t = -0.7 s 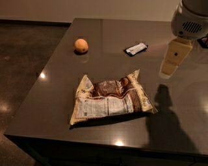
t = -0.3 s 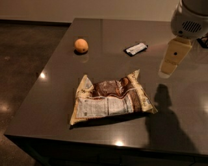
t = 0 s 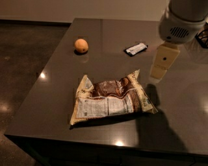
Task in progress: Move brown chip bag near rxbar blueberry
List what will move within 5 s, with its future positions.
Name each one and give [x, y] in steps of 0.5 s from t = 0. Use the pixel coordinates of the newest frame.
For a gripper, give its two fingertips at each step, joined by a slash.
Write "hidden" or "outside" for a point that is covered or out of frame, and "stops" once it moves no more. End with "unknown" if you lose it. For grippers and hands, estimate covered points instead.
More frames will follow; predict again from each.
brown chip bag: [112, 98] [112, 98] [112, 98] [112, 98] [112, 98] [112, 90] [111, 81] [114, 71] [121, 62] [127, 57] [132, 58]
robot gripper: [154, 82]/[156, 69] [142, 97]/[144, 79] [135, 108]/[136, 88] [131, 116]/[132, 94] [128, 118]/[127, 95] [127, 105]/[126, 89] [125, 92]/[125, 84] [126, 77]/[126, 74] [131, 65]/[131, 62] [137, 60]/[138, 56] [144, 61]/[146, 56]

